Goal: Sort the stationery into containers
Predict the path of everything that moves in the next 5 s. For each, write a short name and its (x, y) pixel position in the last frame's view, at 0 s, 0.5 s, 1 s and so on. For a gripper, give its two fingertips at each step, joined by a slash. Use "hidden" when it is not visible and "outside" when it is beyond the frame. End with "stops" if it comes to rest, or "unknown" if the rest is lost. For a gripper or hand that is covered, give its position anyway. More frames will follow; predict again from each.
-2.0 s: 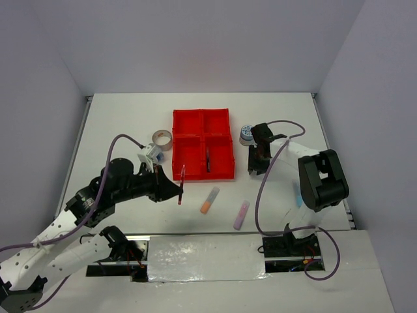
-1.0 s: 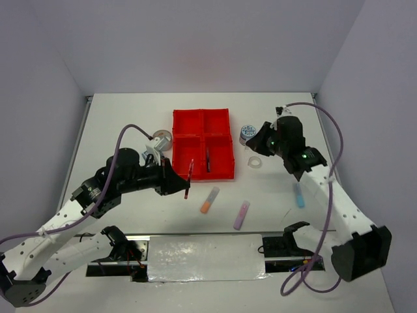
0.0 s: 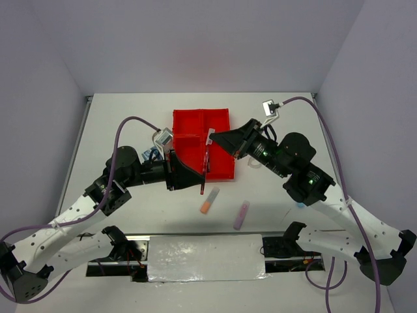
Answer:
clear pen cap: (210, 136) (209, 139) (208, 142) (207, 143) (207, 144) (207, 143) (206, 142) (207, 138) (206, 140) (206, 143) (205, 145)
robot's right gripper: (210, 133)/(211, 133) (209, 135)/(209, 135) (208, 139)/(209, 139) (207, 140)/(208, 140) (207, 140)/(208, 140) (207, 140)/(208, 140) (205, 138)/(207, 138) (207, 134)/(208, 133) (205, 136)/(207, 135) (206, 140)/(207, 140) (205, 142)/(206, 142)

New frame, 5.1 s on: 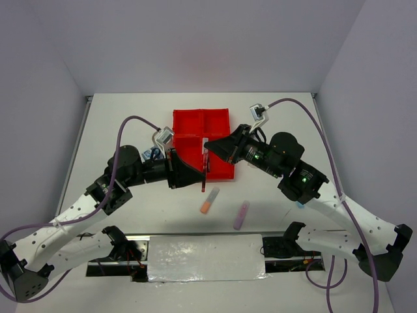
red pen: (205, 170) (204, 169) (203, 168) (201, 166) (199, 163) (195, 158) (191, 153) (194, 194) (201, 243) (208, 258) (215, 272)
clear pen cap: (205, 145) (205, 148) (203, 147) (202, 146) (202, 144) (191, 145) (177, 147) (189, 189) (206, 238) (216, 249) (226, 260)
robot's left gripper: (205, 176)/(205, 176) (204, 174)/(205, 175) (203, 176)/(204, 177) (200, 171)/(201, 173) (198, 167)/(199, 169) (201, 162)/(202, 164) (200, 157)/(201, 159) (199, 153)/(201, 157) (171, 142)/(187, 151) (176, 204)/(192, 210) (196, 243)/(214, 257)
robot's right gripper: (205, 143)/(206, 142) (204, 145)/(205, 145) (204, 150)/(205, 149) (202, 145)/(203, 145) (203, 143)/(203, 143) (197, 147)/(198, 146) (193, 149)/(193, 149) (187, 150)/(187, 150) (202, 160)/(202, 160) (225, 170)/(228, 169) (252, 170)/(261, 172)

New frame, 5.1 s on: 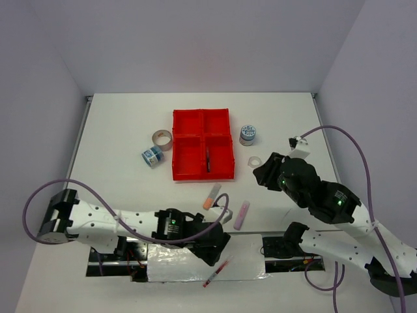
red pen: (216, 274) (216, 274) (216, 274) hidden hidden (194, 158) (204, 163) (206, 166) (208, 169) (208, 171) (204, 163)
clear pen cap: (227, 261) hidden hidden hidden hidden (199, 139) (209, 146) (210, 149) (212, 152) (213, 154) (206, 145)
robot's left gripper: (200, 244)/(218, 258) (208, 255)/(223, 270) (216, 268)/(224, 277) (217, 268)/(218, 270) (210, 190)/(212, 191) (192, 152)/(194, 152) (209, 165)/(210, 166) (208, 162)/(209, 163) (208, 161)/(209, 163) (211, 166)/(212, 167) (209, 162)/(210, 164)
robot's right gripper: (253, 169)/(262, 171) (262, 158)/(273, 161) (265, 159)/(278, 162) (265, 157)/(278, 160) (269, 137)/(283, 140) (226, 125)/(245, 122) (201, 128)/(213, 120) (202, 137)/(205, 134) (204, 139)/(205, 138) (204, 146)/(206, 145) (203, 139)/(205, 138)

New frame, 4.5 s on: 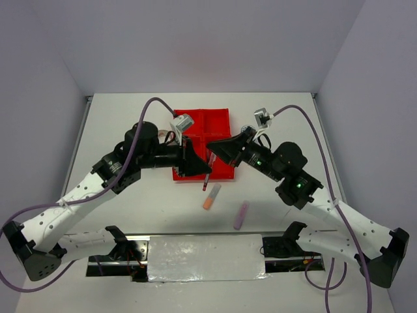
red pen: (208, 171) (204, 164) (201, 158) (201, 163) (202, 167) (202, 169) (204, 167) (211, 155) (216, 144) (216, 152) (214, 160)
clear pen cap: (213, 155) (207, 146) (202, 140) (203, 146) (205, 150) (206, 153) (208, 151) (213, 139) (217, 130) (218, 140) (217, 151)
robot's left gripper: (210, 166)/(211, 166) (211, 163)/(211, 164) (201, 157)/(202, 158) (203, 167)/(204, 169) (203, 164)/(204, 166) (202, 167)/(203, 169) (205, 160)/(206, 162) (214, 151)/(215, 151) (214, 142)/(216, 142) (212, 147)/(222, 147) (193, 127)/(215, 125)
robot's right gripper: (205, 146)/(206, 145) (204, 140)/(206, 139) (195, 150)/(203, 143) (195, 139)/(202, 133) (197, 143)/(199, 142) (200, 150)/(201, 149) (200, 138)/(204, 136) (248, 73)/(265, 74) (250, 109)/(267, 109) (248, 113)/(265, 111) (243, 111)/(260, 110)

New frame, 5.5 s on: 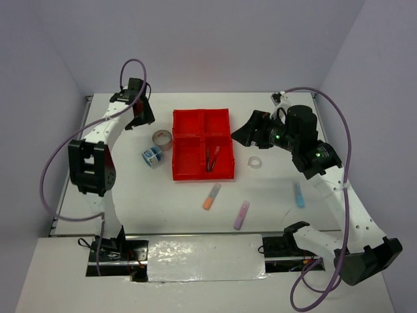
large tan tape roll: (162, 140) (162, 139) (159, 136) (162, 129) (182, 145) (187, 152) (186, 156) stops
small clear tape roll: (255, 162) (255, 162) (255, 162) (255, 162) (255, 162) (255, 162) (255, 162) (255, 162) (255, 162) (239, 153) (202, 132)
robot's left gripper: (132, 129)/(149, 123) (142, 143)/(157, 138) (149, 140)/(149, 140) (150, 112)/(150, 112) (174, 148)/(174, 148) (175, 151)/(179, 151) (172, 147)/(187, 145) (183, 131)/(200, 129) (171, 142)/(189, 140) (167, 142)/(185, 141) (117, 140)/(137, 132)
robot's right gripper: (231, 134)/(247, 135) (234, 133)/(251, 135) (236, 135)/(253, 138) (241, 137)/(258, 141) (239, 138)/(257, 142) (240, 141)/(258, 143) (240, 144)/(258, 146) (251, 164)/(265, 168) (255, 161)/(267, 165) (263, 164)/(263, 164) (208, 132)/(208, 132)

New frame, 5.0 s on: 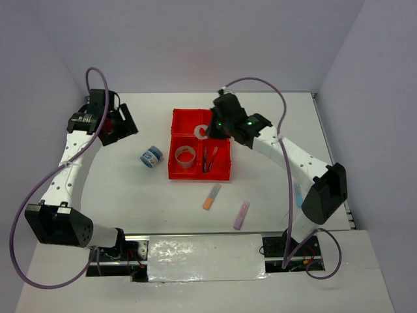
small clear tape roll: (202, 132) (181, 147) (182, 146) (185, 152) (187, 157) stops
small blue jar: (151, 156) (151, 156) (151, 156) (151, 156) (151, 156) (150, 156) (149, 156) (149, 161) (163, 143) (181, 137) (185, 141)
robot's left gripper: (117, 140)/(137, 132) (113, 149)/(136, 140) (114, 152)/(137, 143) (115, 152)/(138, 144) (134, 155)/(154, 150) (138, 156)/(159, 155) (140, 156)/(158, 156) (141, 161)/(159, 160) (153, 142)/(169, 144) (178, 136)/(183, 144) (181, 139)/(185, 147)
robot's right gripper: (208, 132)/(208, 132) (187, 148)/(187, 148) (186, 146)/(189, 146) (185, 150)/(195, 149) (182, 119)/(197, 118) (196, 133)/(210, 130) (202, 135)/(215, 131) (208, 134)/(220, 134) (199, 127)/(211, 129) (185, 128)/(198, 129) (181, 134)/(191, 132)

